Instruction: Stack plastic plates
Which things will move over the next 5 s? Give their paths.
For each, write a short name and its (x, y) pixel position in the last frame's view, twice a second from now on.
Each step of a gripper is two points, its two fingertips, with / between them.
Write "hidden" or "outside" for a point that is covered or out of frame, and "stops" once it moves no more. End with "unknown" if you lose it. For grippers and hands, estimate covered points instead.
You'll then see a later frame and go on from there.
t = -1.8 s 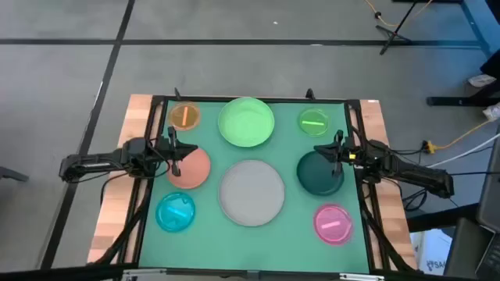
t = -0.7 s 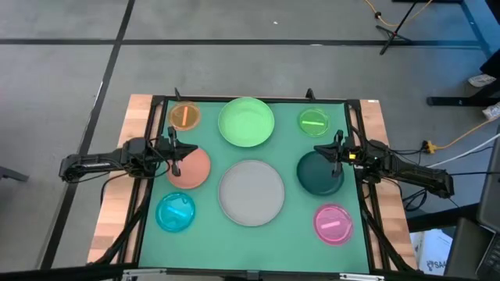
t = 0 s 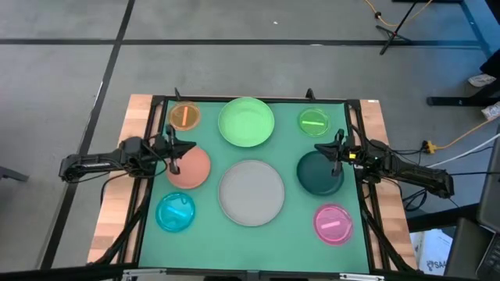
robot's left gripper: (196, 144)/(196, 144) (199, 140)/(199, 140) (207, 143)/(207, 144) (211, 146)/(211, 146) (227, 149)/(227, 149) (242, 153)/(242, 154) (238, 146)/(239, 152) (238, 143)/(238, 149) (238, 142)/(238, 147) (238, 145)/(238, 145) (245, 152)/(245, 153)
robot's right gripper: (315, 146)/(315, 146) (315, 141)/(315, 140) (312, 139)/(312, 139) (300, 141)/(300, 141) (297, 143)/(297, 143) (296, 149)/(296, 149) (294, 148)/(294, 148) (294, 146)/(295, 145) (295, 144)/(295, 144) stops

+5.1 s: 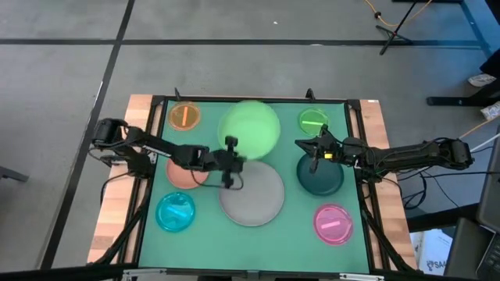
light green plate: (249, 130) (251, 150) (253, 171) (255, 183) stops
robot's left gripper: (246, 160)/(246, 160) (241, 199)/(241, 199) (241, 211)/(241, 211) (243, 210)/(242, 210) (243, 209)/(242, 209) (243, 204)/(240, 211) (231, 188)/(230, 196) (216, 177)/(216, 184) (212, 173)/(214, 180) stops

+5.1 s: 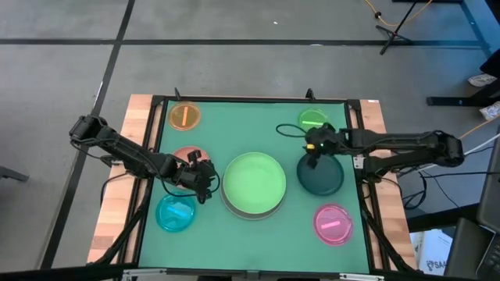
dark teal plate: (320, 173) (320, 173) (320, 173) (318, 175) (316, 177) (315, 173) (313, 168) (298, 164) (276, 161) (269, 169) (262, 176)
robot's right gripper: (303, 147)/(307, 142) (308, 157)/(312, 148) (310, 159)/(312, 151) (311, 156)/(311, 155) (311, 156)/(311, 156) (315, 151)/(315, 151) (312, 145)/(312, 145) (308, 140)/(308, 140) (286, 139)/(286, 139) (269, 148)/(269, 148) (264, 159)/(264, 159)

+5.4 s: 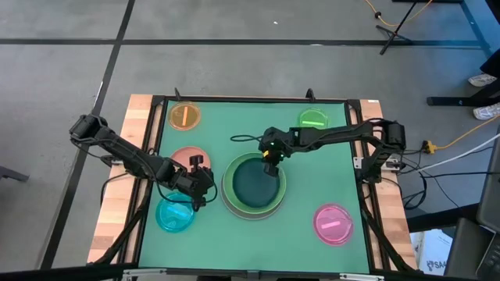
dark teal plate: (256, 183) (252, 181) (251, 182) (252, 183) (252, 183) (252, 183) (252, 183) (252, 183) (252, 183) (248, 180) (247, 179)
salmon pink plate: (188, 167) (188, 167) (188, 167) (188, 167) (190, 165) (194, 163) (205, 159) (231, 169) (247, 181) stops
robot's left gripper: (212, 178)/(213, 185) (213, 178)/(213, 186) (202, 181)/(204, 187) (198, 181)/(200, 187) (198, 182)/(199, 186) (201, 184)/(201, 184) (209, 180)/(209, 180) (228, 192)/(228, 192) (240, 203)/(240, 203) (243, 199)/(243, 200) (242, 198)/(241, 204)
robot's right gripper: (262, 161)/(262, 161) (264, 162)/(265, 157) (269, 168)/(270, 162) (269, 177)/(270, 171) (269, 177)/(270, 170) (270, 176)/(272, 170) (285, 174)/(287, 168) (296, 181)/(298, 175) (298, 180)/(300, 174) stops

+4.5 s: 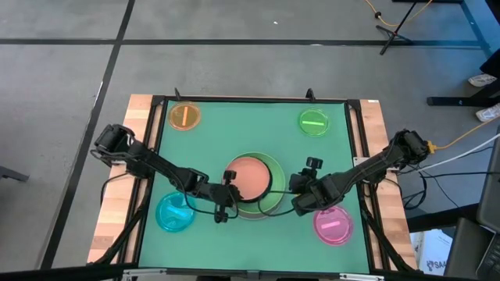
small translucent green plate: (313, 123) (313, 123) (313, 123) (313, 123) (313, 123) (313, 123) (313, 121) (309, 123) (286, 134) (265, 150) (252, 170)
robot's left gripper: (243, 199)/(243, 200) (242, 198)/(241, 204) (231, 197)/(229, 204) (226, 190)/(225, 197) stops
robot's right gripper: (297, 180)/(299, 174) (297, 177)/(299, 170) (303, 161)/(308, 152) (299, 141)/(303, 134) (295, 128)/(301, 122) (298, 130)/(304, 125) (303, 129)/(304, 128) (300, 130)/(300, 130) (280, 142)/(280, 142) (267, 166)/(267, 166) (257, 186)/(257, 186)

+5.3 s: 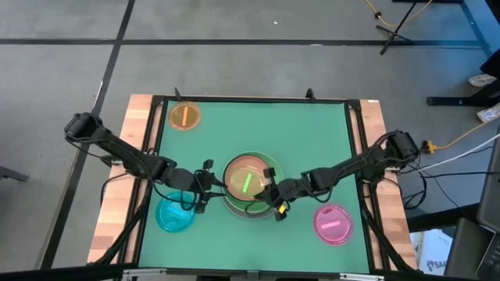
robot's left gripper: (227, 188)/(226, 195) (226, 187)/(225, 194) (226, 187)/(225, 194) (226, 187)/(225, 194) (226, 187)/(225, 194) (229, 172)/(229, 179) (212, 137)/(215, 143) (199, 132)/(202, 137) (196, 132)/(200, 136) (193, 128)/(197, 132) (193, 126)/(196, 130)
robot's right gripper: (255, 198)/(255, 198) (256, 199)/(256, 199) (257, 199)/(257, 199) (258, 201)/(257, 194) (270, 198)/(269, 190) (282, 194)/(281, 185) (283, 189)/(283, 181) stops

